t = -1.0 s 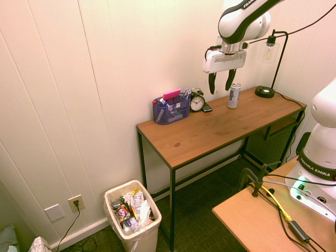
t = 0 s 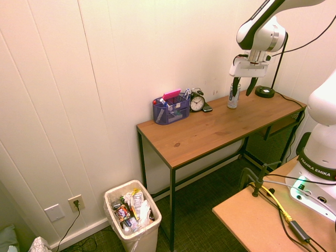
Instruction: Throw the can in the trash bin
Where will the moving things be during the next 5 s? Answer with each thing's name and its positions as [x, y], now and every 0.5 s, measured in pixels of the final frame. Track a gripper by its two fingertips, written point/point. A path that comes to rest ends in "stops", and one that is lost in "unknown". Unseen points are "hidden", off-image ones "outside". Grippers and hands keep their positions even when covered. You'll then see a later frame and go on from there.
silver drink can: [234, 96] [234, 96] [234, 96] [234, 96] [232, 94] [223, 87] [185, 73] [155, 86] [135, 112] [135, 144] [136, 202]
robot gripper: [234, 97]/[247, 96] [231, 92]/[244, 91] [230, 91]/[243, 90] [231, 90]/[241, 89] [230, 89]/[239, 88] [220, 82]/[230, 79] [181, 69]/[192, 64] [150, 81]/[161, 75] [130, 106]/[140, 99] [128, 111]/[138, 104] [125, 110]/[138, 102]

